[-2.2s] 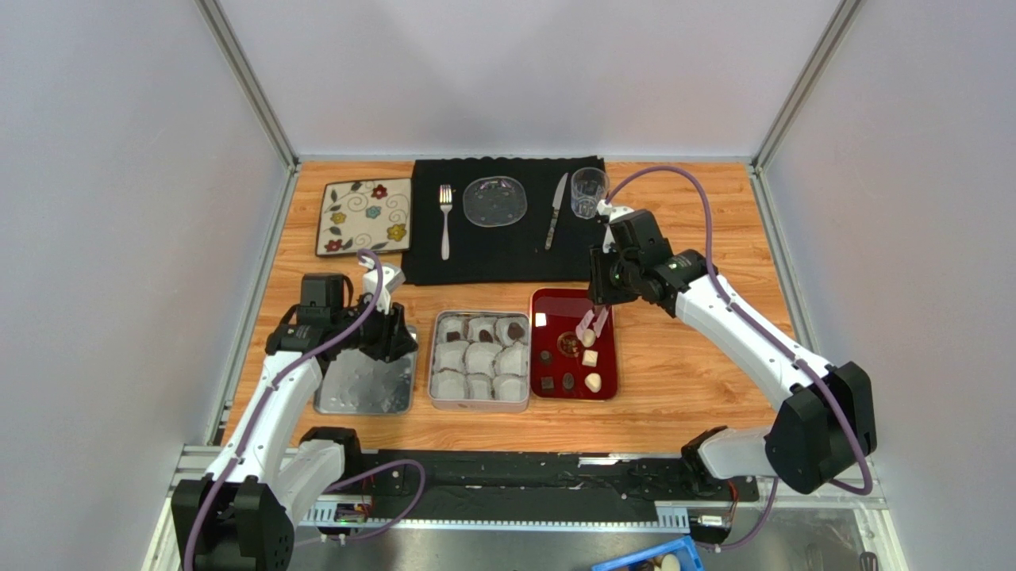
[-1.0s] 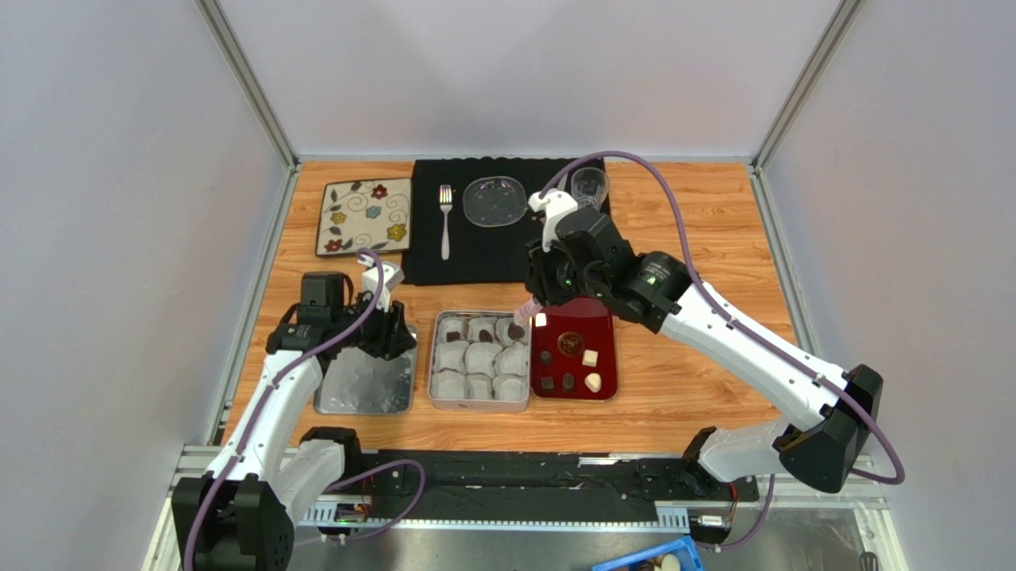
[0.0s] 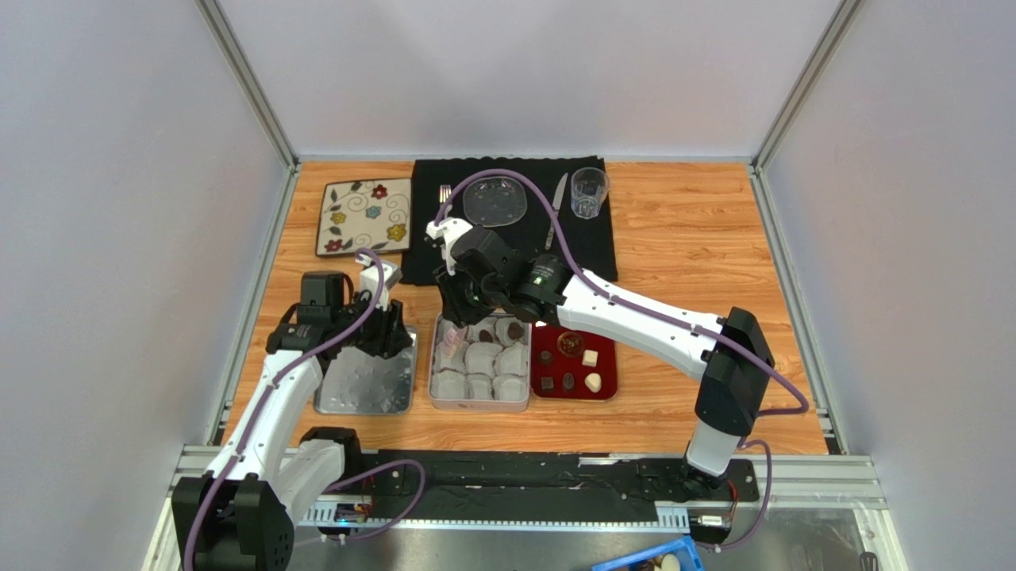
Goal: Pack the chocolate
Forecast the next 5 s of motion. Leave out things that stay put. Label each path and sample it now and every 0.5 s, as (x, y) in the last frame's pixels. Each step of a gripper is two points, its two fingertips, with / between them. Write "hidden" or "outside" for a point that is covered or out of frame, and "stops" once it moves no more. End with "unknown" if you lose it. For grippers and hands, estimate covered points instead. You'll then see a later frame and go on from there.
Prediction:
pink-tipped tongs: (460, 319) (460, 320) (473, 387) (468, 381) (468, 381) (468, 381) (468, 381) (468, 383) (469, 386) (475, 370) (479, 351)
rounded white chocolate: (452, 344) (456, 352) (460, 357) (459, 355) (459, 355) (459, 355) hidden hidden (441, 366) stops
robot's left gripper: (398, 333)/(412, 340) (398, 333)/(412, 340) (398, 334)/(412, 340) (398, 334)/(412, 340) (399, 334)/(413, 341) (399, 335)/(412, 342) (399, 334)/(412, 342) (399, 335)/(413, 342) (400, 335)/(413, 342) (406, 330)/(420, 339) (435, 346)/(434, 373)
robot's right gripper: (446, 314)/(454, 308) (445, 316)/(456, 308) (465, 302)/(467, 301) (494, 358)/(497, 356) (477, 387)/(478, 386) (471, 391)/(471, 391) (476, 394)/(480, 391) (477, 395)/(482, 391) (485, 388)/(485, 388) (488, 371)/(488, 371) (499, 351)/(499, 351)

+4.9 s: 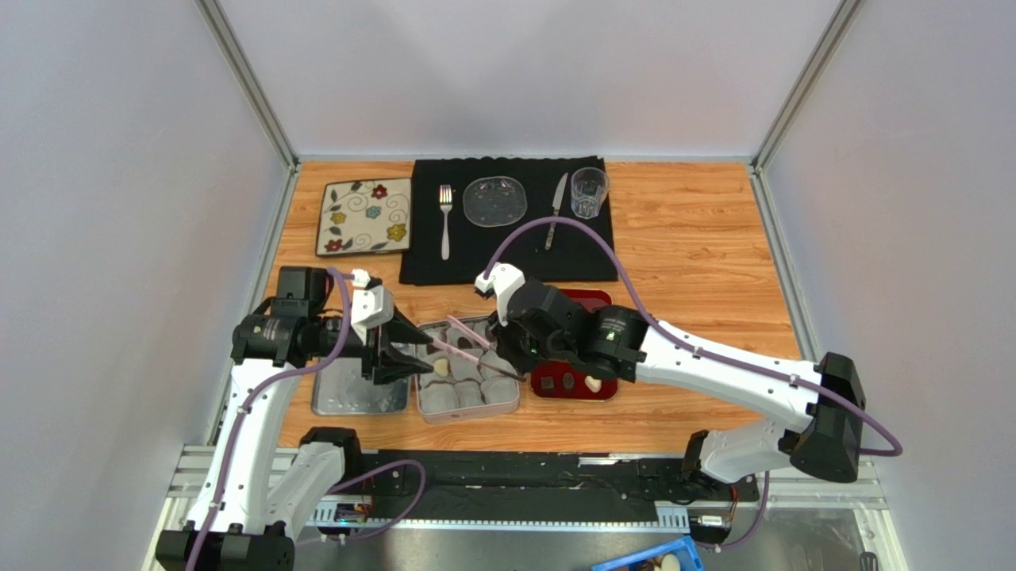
pink-tipped tongs: (479, 351) (477, 357) (476, 367) (469, 359) (474, 345) (479, 332) stops
robot's left gripper: (433, 341)/(434, 366) (437, 357)/(435, 384) (438, 364)/(436, 387) (437, 380)/(437, 380) (444, 364)/(444, 364) (445, 348)/(445, 348) stops
robot's right gripper: (499, 353)/(499, 353) (489, 362)/(489, 362) (488, 361)/(488, 361) (484, 355)/(485, 354) (511, 335)/(526, 309) (502, 334)/(516, 309) (494, 333)/(504, 311) (485, 331)/(491, 316) (475, 336)/(480, 324) stops

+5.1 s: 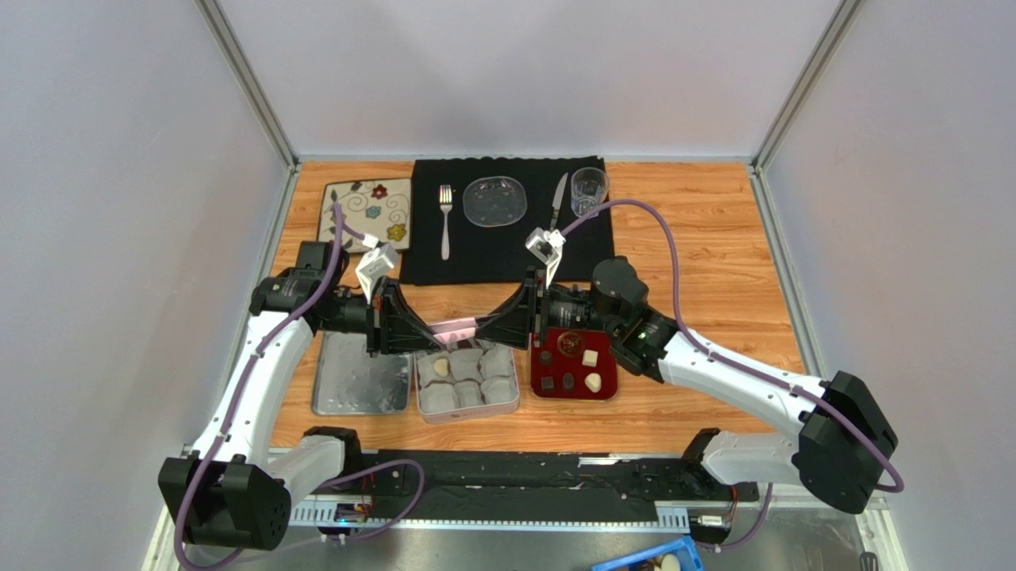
pink-tipped tongs: (475, 327) (475, 327) (476, 328) (476, 328) (476, 328) (477, 330) (480, 333) (488, 337) (502, 332) (552, 322) (590, 326)
robot's left gripper: (444, 346)/(444, 346) (444, 345)/(444, 345) (445, 345)/(445, 345) (445, 345)/(445, 345) (445, 346)/(445, 346) (446, 347)/(446, 347) (446, 348)/(446, 348) (450, 345)/(449, 347) (449, 342)/(448, 346) (430, 306)/(434, 319) (420, 325)/(431, 334)
robot's right gripper: (474, 332)/(477, 325) (475, 328)/(481, 317) (477, 327)/(483, 316) (476, 326)/(480, 317) (476, 328)/(479, 320) (477, 333)/(480, 324) (478, 335)/(481, 328) (487, 339)/(490, 333) (502, 340)/(506, 335) (547, 318)/(552, 315) (582, 328)/(589, 326)

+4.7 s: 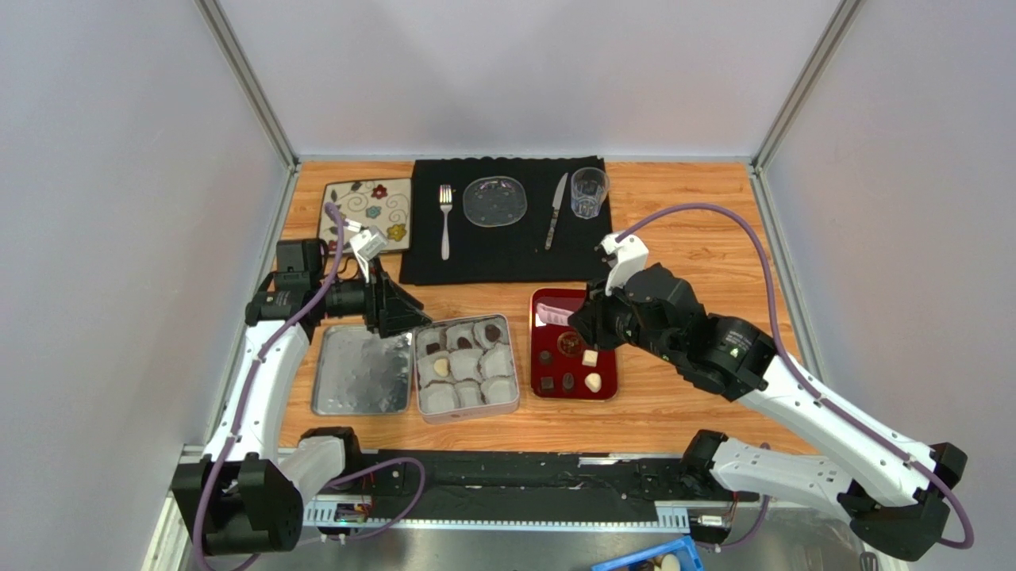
pink-tipped tongs: (576, 319) (597, 331) (606, 337) (606, 339) (606, 341) (606, 342) (607, 343) (607, 344) (605, 344) (576, 320) (525, 330)
square white chocolate: (589, 358) (589, 358) (589, 358) (589, 358) (589, 358) (589, 358) (589, 358) (589, 358) (589, 358) (554, 331) (505, 343)
robot's left gripper: (423, 306)/(432, 319) (420, 329)/(431, 339) (421, 333)/(431, 344) (422, 333)/(432, 344) (423, 334)/(432, 345) (423, 334)/(432, 346) (424, 334)/(433, 346) (424, 334)/(433, 346) (424, 335)/(433, 347) (421, 338)/(431, 350) (392, 335)/(409, 344)
robot's right gripper: (570, 320)/(577, 317) (592, 330)/(599, 329) (599, 340)/(606, 339) (600, 342)/(608, 341) (598, 343)/(608, 342) (599, 344)/(611, 342) (598, 343)/(614, 341) (599, 346)/(614, 344) (598, 347)/(608, 346) (575, 323)/(585, 321) (519, 333)/(528, 329)

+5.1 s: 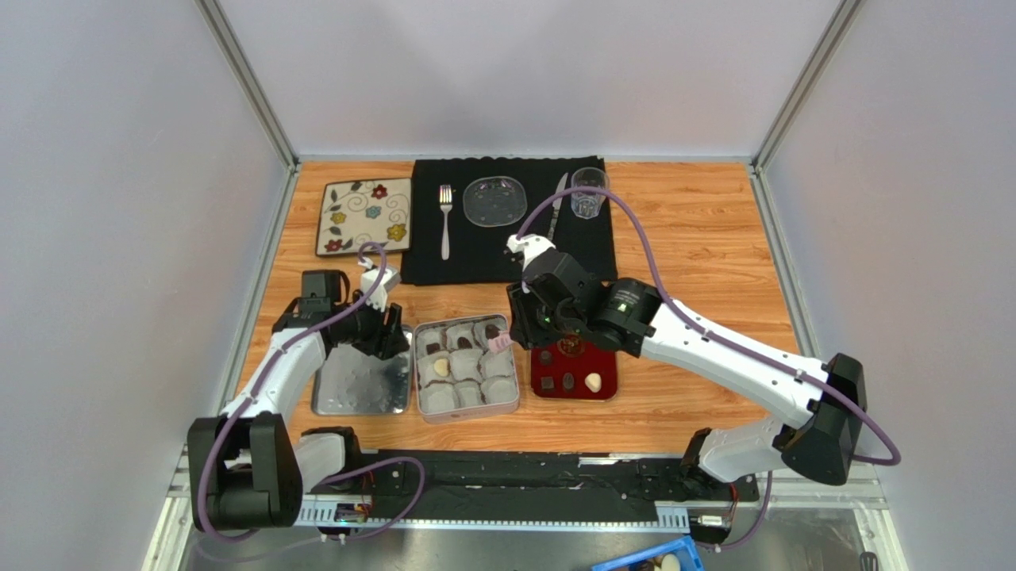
pink-tipped tongs: (516, 333) (492, 338) (491, 338) (492, 339) (492, 340) (491, 343) (500, 342) (552, 346) (604, 366) stops
square white chocolate: (497, 346) (473, 352) (470, 352) (473, 355) (474, 356) (471, 359) stops
robot's right gripper: (513, 335)/(522, 330) (487, 341)/(495, 336) (484, 342)/(493, 337) (485, 344)/(494, 339) (485, 345)/(495, 340) (486, 346)/(497, 341) (486, 346)/(497, 341) (541, 339)/(548, 336) (603, 371)/(615, 369) (608, 372)/(623, 369) (600, 363)/(615, 361)

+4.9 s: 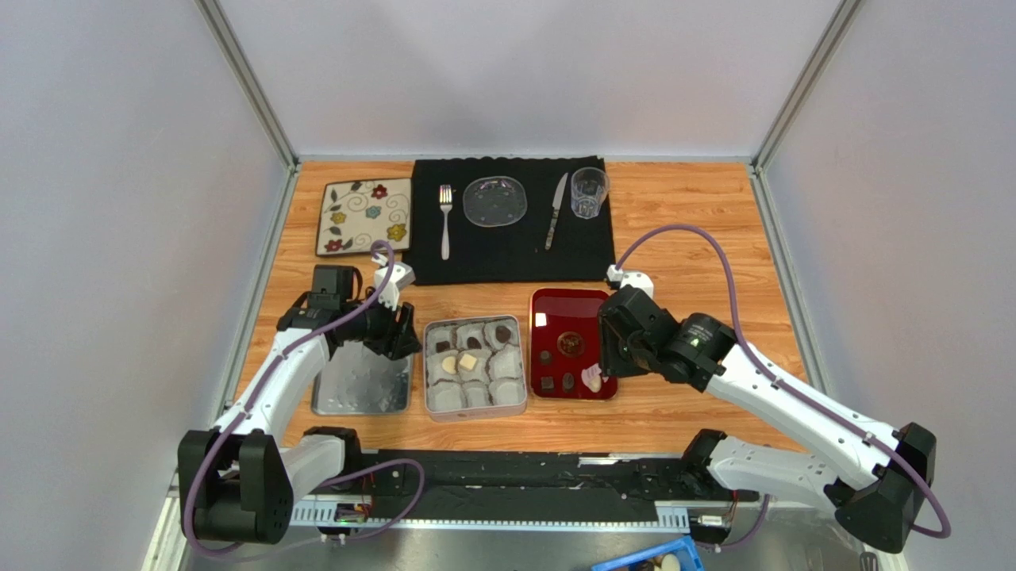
pink-tipped tongs: (608, 365) (608, 367) (607, 363) (579, 342) (546, 337) (528, 339) (527, 342) (527, 343) (527, 343) (528, 342) (536, 337)
rounded white chocolate: (592, 382) (592, 382) (590, 377) (556, 353) (522, 347) (506, 350) (507, 354) (508, 355) (508, 355) (509, 363) (510, 367)
robot's right gripper: (601, 363)/(617, 361) (600, 368)/(616, 366) (601, 366)/(611, 364) (578, 332)/(589, 330) (534, 338)/(543, 334) (522, 339)/(532, 335) stops

